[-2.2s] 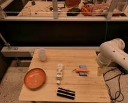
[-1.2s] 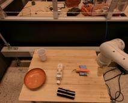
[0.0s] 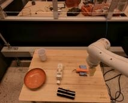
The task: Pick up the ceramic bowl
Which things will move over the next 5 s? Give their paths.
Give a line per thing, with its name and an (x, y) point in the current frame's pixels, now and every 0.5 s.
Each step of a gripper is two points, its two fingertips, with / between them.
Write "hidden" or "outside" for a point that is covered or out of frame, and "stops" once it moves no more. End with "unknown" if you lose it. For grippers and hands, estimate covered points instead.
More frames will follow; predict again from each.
robot's right gripper: (90, 74)/(85, 60) (83, 74)/(78, 60) (78, 74)/(70, 61) (75, 74)/(66, 62) (70, 74)/(60, 63) (66, 73)/(55, 63) (64, 73)/(53, 64) (61, 72)/(49, 64) (59, 71)/(47, 63) (56, 70)/(44, 64) (54, 70)/(42, 64)

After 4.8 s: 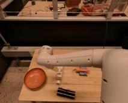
robot's right gripper: (56, 70)/(44, 64) (53, 70)/(41, 65) (51, 70)/(38, 66) (50, 70)/(37, 66) (48, 71)/(34, 68) (46, 71)/(33, 69) (44, 71)/(32, 70) (43, 71)/(31, 70) (42, 72)/(28, 70) (41, 72)/(27, 71) (39, 72)/(27, 72)

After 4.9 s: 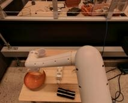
robot's right gripper: (40, 72)/(27, 71) (38, 72)/(27, 72) (36, 71)/(30, 71) (34, 71)/(32, 71) (34, 70)/(32, 70) (34, 69)/(32, 69) (34, 68)/(32, 68) (34, 68)/(33, 68) (34, 68)/(33, 68) (35, 67)/(34, 67) (36, 67)/(35, 67)

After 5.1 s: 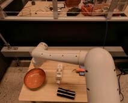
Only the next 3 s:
robot's right gripper: (36, 67)/(35, 67) (38, 67)/(36, 67) (39, 68)/(37, 68) (39, 67)/(38, 67) (40, 67)/(39, 67) (41, 68)/(39, 68) (42, 69)/(38, 68)

